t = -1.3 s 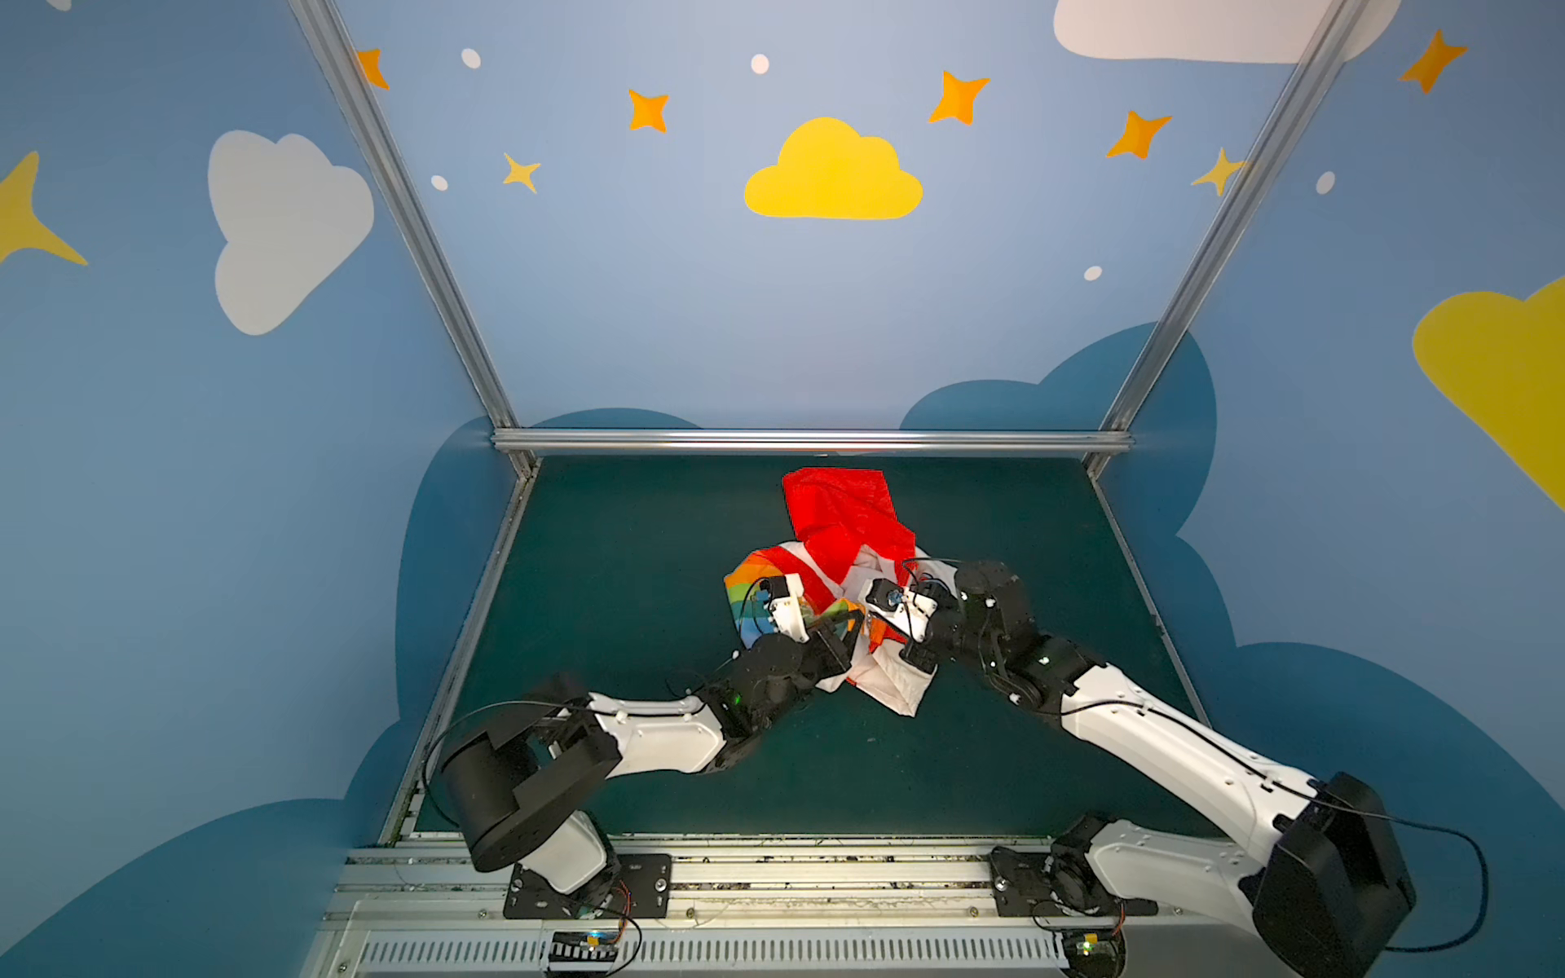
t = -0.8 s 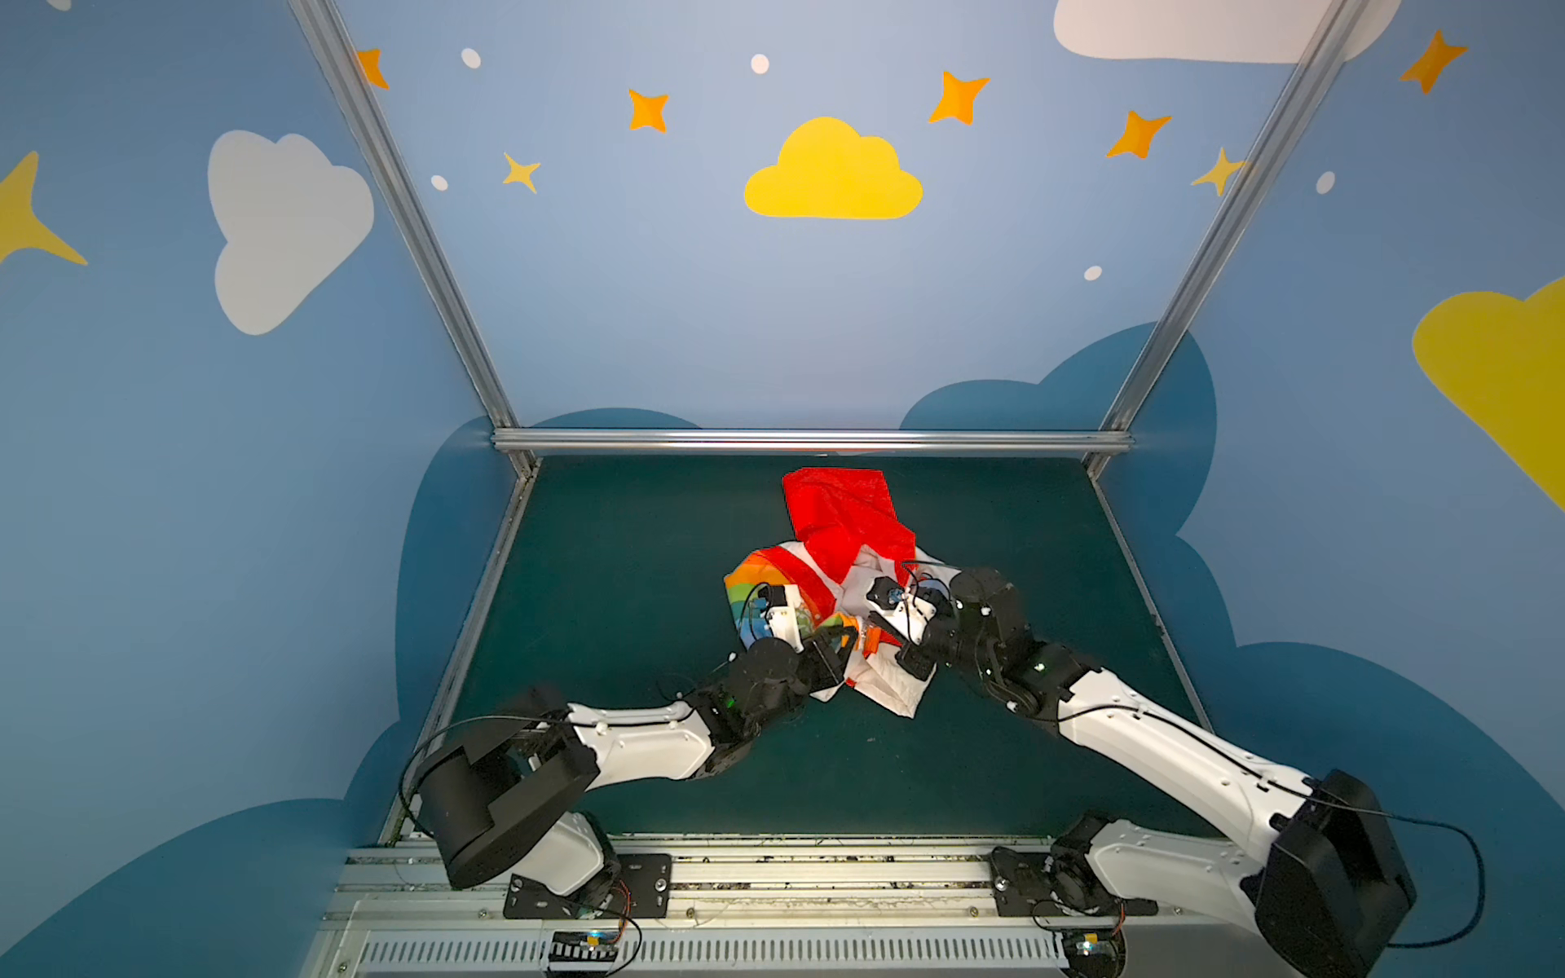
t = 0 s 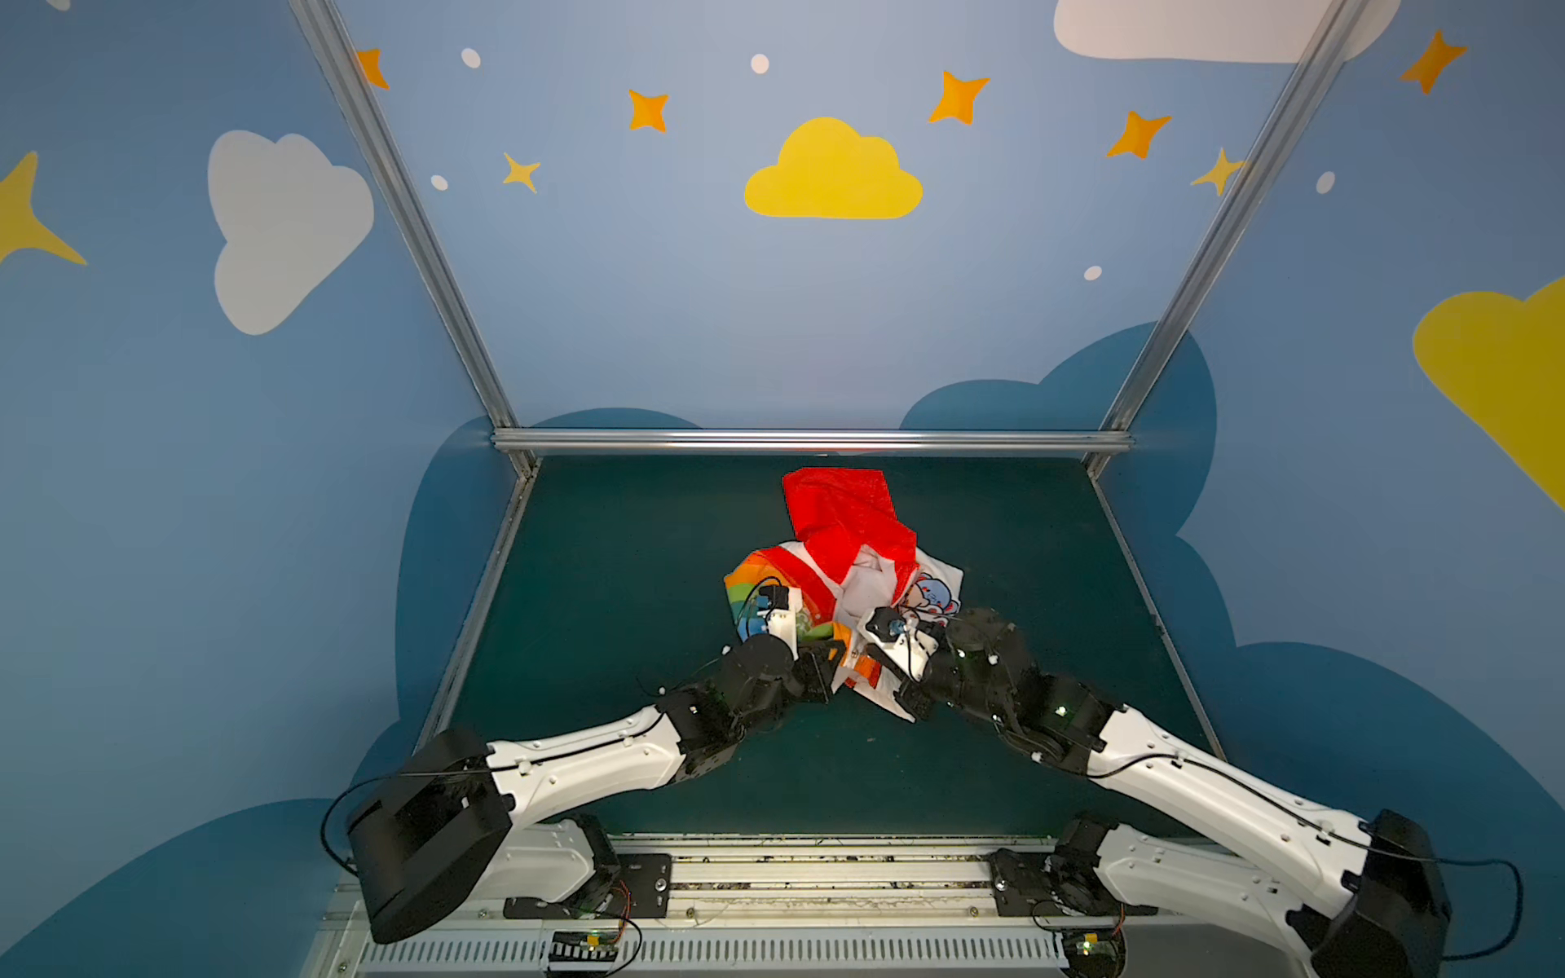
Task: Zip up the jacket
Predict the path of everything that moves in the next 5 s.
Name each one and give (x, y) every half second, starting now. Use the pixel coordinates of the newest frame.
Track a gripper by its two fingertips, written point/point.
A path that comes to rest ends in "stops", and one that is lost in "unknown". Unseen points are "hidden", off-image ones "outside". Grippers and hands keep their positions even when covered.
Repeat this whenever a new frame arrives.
colorful jacket with red hood: (844, 587) (844, 587) (844, 602) (847, 620) (861, 649) (873, 653) stops
left gripper: (836, 650)/(841, 658) (839, 653)/(841, 660) (809, 675)/(811, 682) (774, 693)/(776, 700) (728, 696)/(732, 704) (740, 670)/(742, 678) (765, 636)/(765, 645) (780, 631)/(765, 663) (693, 622)/(694, 658) (650, 624)/(657, 659) (655, 611)/(661, 644)
right gripper: (863, 645)/(868, 638) (866, 645)/(871, 636) (882, 624)/(885, 615) (897, 600)/(900, 593) (921, 582)/(924, 575) (951, 599)/(953, 592) (981, 623)/(983, 616) (988, 619)/(995, 606) (999, 620)/(1010, 591) (986, 641)/(996, 613) (983, 638)/(993, 611)

